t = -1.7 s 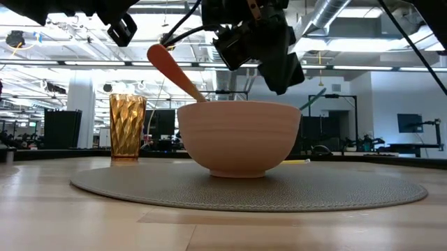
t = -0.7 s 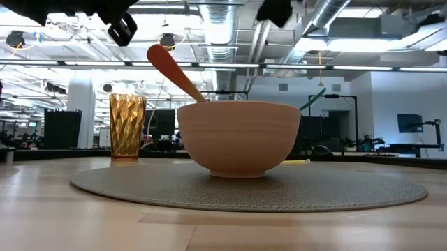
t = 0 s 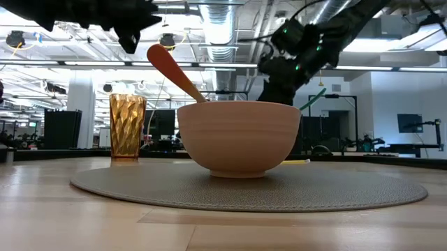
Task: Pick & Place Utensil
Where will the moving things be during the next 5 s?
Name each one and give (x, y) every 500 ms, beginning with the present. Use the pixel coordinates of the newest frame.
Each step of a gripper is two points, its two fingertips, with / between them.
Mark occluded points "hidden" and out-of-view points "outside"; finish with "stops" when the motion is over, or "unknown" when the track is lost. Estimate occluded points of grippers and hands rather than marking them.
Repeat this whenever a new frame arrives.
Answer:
amber textured glass: (127, 126) (127, 126) (127, 126) (127, 126) (141, 123) (159, 119) (171, 117) stops
robot's left gripper: (160, 19)/(157, 10) (150, 50)/(151, 48) (143, 87)/(146, 86) (131, 106)/(135, 106) (152, 87)/(152, 87) (170, 78)/(170, 78) (178, 77)/(178, 76) (177, 79)/(176, 78) (178, 78)/(177, 75) (185, 31)/(184, 23) outside
robot's right gripper: (251, 112)/(252, 113) (241, 104)/(243, 105) (244, 61)/(245, 63) (243, 63)/(244, 65) (242, 62)/(244, 64) (242, 59)/(243, 61) (242, 60)/(243, 62) (242, 60)/(243, 62) (242, 67)/(243, 69) (235, 83)/(238, 86) (261, 140)/(264, 142)

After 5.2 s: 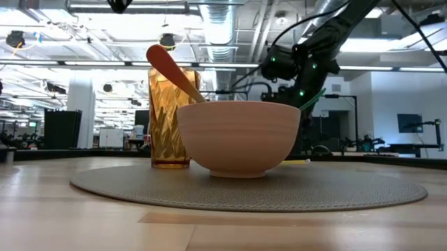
yellow straw: (270, 162) (270, 162) hidden hidden (244, 46) (223, 24) (194, 26) (193, 40) (192, 55) (190, 67) (185, 75)
robot's right gripper: (275, 154)/(279, 154) (285, 170)/(288, 169) (282, 150)/(283, 150) (280, 98)/(280, 98) (281, 33)/(281, 33) (257, 3)/(257, 3) (235, 0)/(235, 0) (239, 5)/(239, 5) (229, 7)/(229, 6) (202, 22)/(202, 20) (201, 41)/(198, 36)

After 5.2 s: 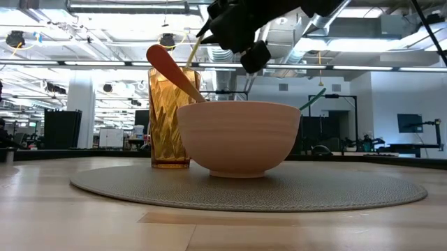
yellow straw: (183, 79) (187, 87) (187, 94) stops
robot's left gripper: outside outside outside outside outside outside outside outside (105, 11)/(101, 4) (111, 30)/(107, 23) (117, 52)/(113, 46)
robot's right gripper: (201, 41)/(198, 37) (202, 42)/(198, 36) (225, 40)/(223, 32) (261, 23)/(262, 16) (281, 47)/(283, 46) (316, 15)/(315, 18) (341, 16)/(337, 21) (352, 20)/(347, 25) (351, 33)/(347, 38) (346, 50)/(342, 55) (345, 61)/(342, 65)

